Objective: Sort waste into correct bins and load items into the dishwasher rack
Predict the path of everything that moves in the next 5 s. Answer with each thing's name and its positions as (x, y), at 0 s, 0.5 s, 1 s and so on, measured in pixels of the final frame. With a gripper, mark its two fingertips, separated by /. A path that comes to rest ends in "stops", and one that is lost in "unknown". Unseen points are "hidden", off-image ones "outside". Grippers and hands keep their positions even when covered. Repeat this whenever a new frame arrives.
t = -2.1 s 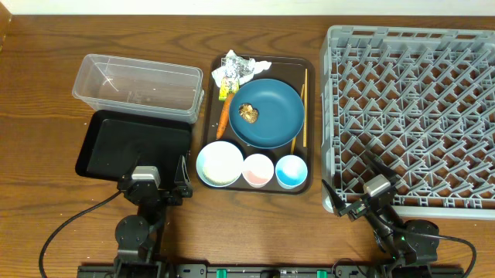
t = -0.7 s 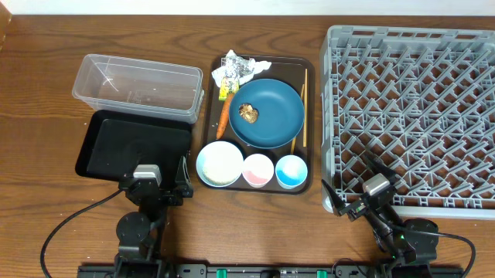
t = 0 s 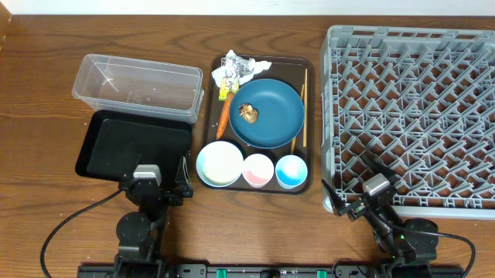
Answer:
pink cup: (258, 171) (258, 171) (258, 171) (258, 171) (258, 171) (258, 171) (258, 171) (257, 171) (253, 167) (249, 133) (249, 110)
robot's left gripper: (144, 159)/(183, 159) (144, 159)/(183, 159) (146, 157)/(185, 158) (147, 139)/(191, 148) (175, 126)/(213, 134) (205, 152)/(240, 163) (232, 159)/(255, 172) (242, 165)/(248, 168) (243, 164)/(244, 164) (236, 128)/(237, 128) (235, 107)/(235, 107)
robot's right gripper: (324, 179)/(360, 156) (324, 179)/(360, 156) (325, 177)/(362, 153) (343, 157)/(387, 134) (329, 102)/(365, 86) (318, 101)/(348, 91) (322, 99)/(355, 93) (323, 99)/(356, 93) (323, 98)/(357, 93) (324, 98)/(355, 94) (307, 118)/(322, 96)

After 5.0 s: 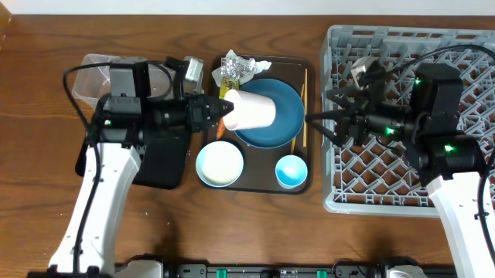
pink cup: (249, 110) (257, 118) (258, 120) (328, 97) (433, 116) (463, 154) (451, 161) (440, 164) stops
light blue cup: (291, 171) (291, 171) (291, 171) (291, 171) (291, 171) (291, 171) (291, 171) (291, 171) (291, 171) (290, 172) (281, 163)
robot's left gripper: (235, 107)/(235, 107) (242, 112)/(242, 112) (246, 113)/(246, 115) (241, 102)/(245, 113) (239, 101)/(245, 111) (238, 100)/(246, 109) (238, 100)/(246, 109) (238, 100)/(246, 109) (247, 136)/(275, 151) (267, 152)/(283, 166) (277, 167)/(277, 167)
robot's right gripper: (307, 118)/(322, 96) (277, 139)/(282, 104) (263, 134)/(265, 113) (330, 97)/(340, 85) (439, 120)/(454, 134) (455, 152)/(471, 170) (444, 155)/(460, 173) (440, 127)/(467, 160) (412, 85)/(437, 105) (401, 80)/(427, 96) (400, 82)/(426, 98)

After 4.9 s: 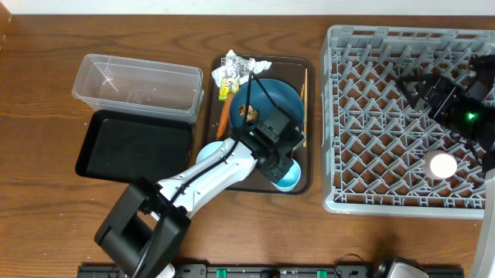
light blue cup: (285, 175) (263, 119) (258, 114) (259, 118) (290, 124) (367, 132) (445, 140) (489, 149) (483, 161) (479, 170) (479, 170)
robot's left gripper: (278, 166)/(279, 167) (254, 112)/(255, 113) (253, 111)/(254, 111) (256, 112)/(256, 113) (256, 103)/(257, 118) (249, 97)/(258, 111) (249, 97)/(258, 111) (249, 98)/(258, 112) (248, 101)/(258, 113) (226, 124)/(257, 131) (210, 152)/(233, 157)
robot's right gripper: (401, 81)/(426, 98) (374, 92)/(402, 101) (284, 117)/(304, 92) (269, 139)/(275, 108) (267, 134)/(271, 113) (356, 99)/(374, 95) (480, 125)/(493, 144) (491, 146)/outside (475, 137)/(492, 176) (416, 88)/(450, 105) (388, 80)/(423, 90)

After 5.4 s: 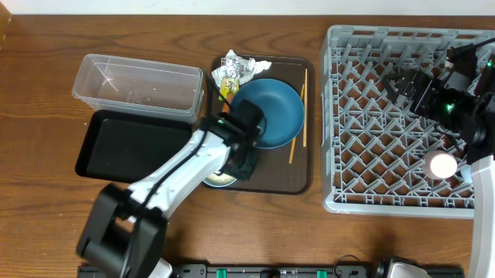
light blue bowl: (220, 164) (219, 162) (219, 161) (217, 159) (189, 143) (171, 130) (154, 134) (148, 134) (148, 135) stops
white rice: (221, 164) (221, 163) (220, 163) (219, 161) hidden hidden (148, 161) (141, 160) stops
robot's left gripper: (233, 168)/(243, 173) (237, 175)/(239, 176) (232, 174)/(239, 180) (234, 175)/(235, 176) (217, 147)/(218, 148) (185, 121)/(186, 121) (163, 132)/(163, 132) (154, 132)/(154, 132) (155, 133)/(155, 134) (155, 134)/(156, 134) (158, 136)/(159, 136)

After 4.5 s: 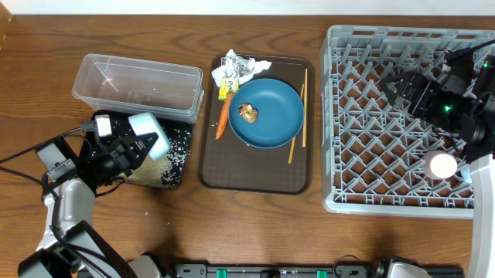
light blue bowl: (149, 136) (151, 136) (165, 126) (229, 97) (302, 78) (352, 88) (366, 97) (373, 103) (378, 112) (359, 106) (355, 104)
robot's left gripper: (155, 134)/(156, 134) (158, 136)/(159, 136) (165, 132)/(165, 132) (241, 100)/(241, 100) (312, 75)/(312, 75) (369, 93)/(369, 93) (372, 102)/(374, 102) (377, 96)/(377, 96) (383, 102)/(384, 102) (360, 88)/(365, 84) (343, 83)/(354, 75)
robot's right gripper: (384, 82)/(415, 98) (384, 82)/(415, 98) (384, 82)/(415, 97) (394, 82)/(427, 99) (428, 87)/(457, 112) (426, 90)/(456, 115) (425, 93)/(454, 119) stops

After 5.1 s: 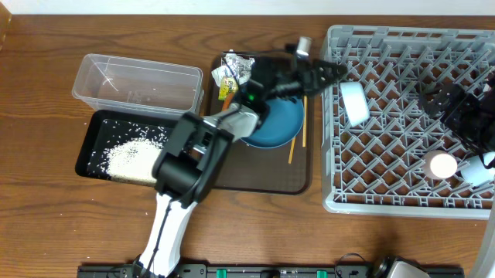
dark blue plate: (267, 113) (267, 113) (267, 113) (268, 121) (265, 125) (238, 124) (143, 140) (115, 140) (110, 132) (111, 132) (184, 99)
brown mushroom scrap: hidden (248, 113) (248, 113) (251, 116) (253, 118) (240, 121) (166, 135) hidden hidden (172, 163) (172, 163)
robot's left gripper: (335, 76)/(345, 67) (263, 82)/(293, 75) (227, 116)/(248, 119) (226, 129)/(242, 128) (235, 133)/(235, 133) (197, 122)/(198, 122) (90, 144)/(91, 144) (84, 144)/(85, 143) (83, 135)/(84, 134) (80, 139)/(80, 139) (139, 104)/(140, 103)
robot's right gripper: (423, 95)/(452, 121) (423, 96)/(452, 121) (421, 95)/(451, 120) (420, 96)/(450, 121) (421, 96)/(450, 121) (421, 96)/(450, 121) (423, 92)/(453, 117) (423, 91)/(452, 116) (423, 91)/(452, 116) (422, 92)/(451, 117) (386, 83)/(415, 91)

